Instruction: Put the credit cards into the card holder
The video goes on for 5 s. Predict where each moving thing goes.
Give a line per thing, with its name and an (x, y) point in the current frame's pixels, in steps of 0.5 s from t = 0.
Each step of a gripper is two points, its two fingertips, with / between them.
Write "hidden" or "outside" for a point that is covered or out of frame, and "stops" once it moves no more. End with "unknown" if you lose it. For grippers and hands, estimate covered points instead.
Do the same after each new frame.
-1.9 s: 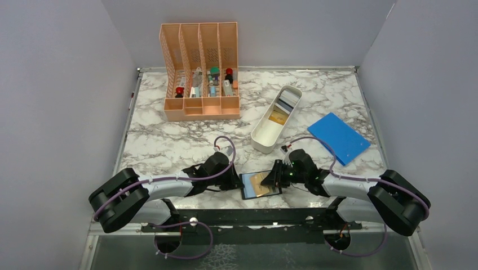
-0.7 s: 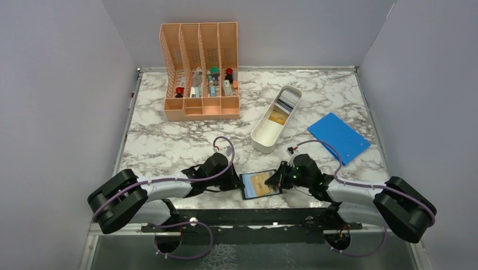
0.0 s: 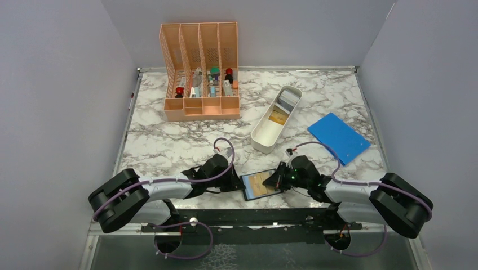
robot's left gripper: (245, 187)/(245, 187) (246, 188)/(246, 188) (247, 187)/(247, 187) (246, 186)/(246, 186) (248, 184)/(248, 184) (248, 184)/(250, 183) (253, 181)/(254, 181) (254, 181)/(256, 181) stops

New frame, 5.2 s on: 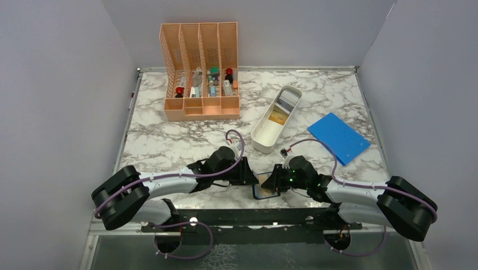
robot's right gripper: (262, 185)/(264, 185) (262, 185)/(264, 185) (261, 185)/(263, 185) (261, 185)/(263, 185) (261, 185)/(263, 185) (261, 185)/(263, 185) (261, 185)/(263, 185) (264, 178)/(270, 178) (265, 177)/(274, 176) (260, 143)/(272, 138) (269, 112)/(281, 105)

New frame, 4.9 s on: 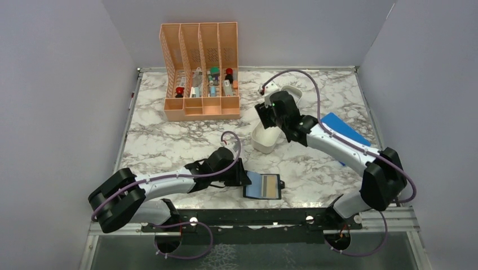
gold credit card: hidden hidden hidden hidden hidden hidden hidden hidden hidden (285, 100) (275, 140)
robot's right gripper: (263, 116)/(276, 109) (279, 109)/(288, 102) (279, 110)/(287, 103) (284, 106)/(290, 100) (284, 103)/(292, 96) (286, 102)/(290, 98) (287, 100)/(288, 98) (287, 100)/(287, 100) (288, 97)/(288, 97) (286, 99)/(286, 99) (279, 141)/(279, 141)

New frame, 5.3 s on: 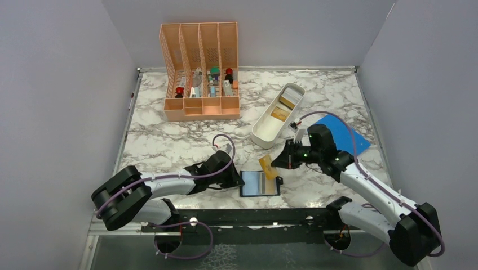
gold credit card: (269, 167) (267, 183) (267, 183) (265, 184) (263, 183) (262, 183) (263, 183) (262, 185) (260, 185) stops
robot's right gripper: (272, 163)/(272, 163) (271, 181)/(271, 181) (270, 181)/(270, 181) (268, 181)/(268, 181) (266, 180)/(266, 180) (265, 182)/(265, 182) (268, 182)/(268, 182) (266, 182)/(266, 182) (264, 183)/(265, 183) (260, 183)/(264, 184) (258, 183)/(262, 183)

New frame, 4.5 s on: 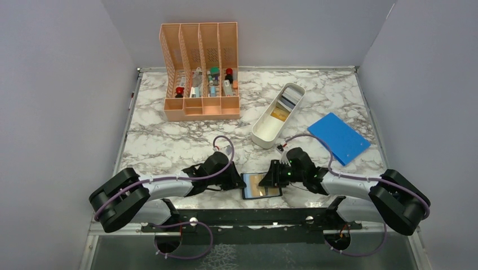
robot's left gripper: (245, 185)/(246, 185) (246, 184)/(246, 184) (246, 184)/(247, 184) (247, 184)/(248, 183) (250, 183)/(250, 183) (250, 183)/(251, 182) (254, 181)/(254, 181) (257, 180)/(257, 180) stops

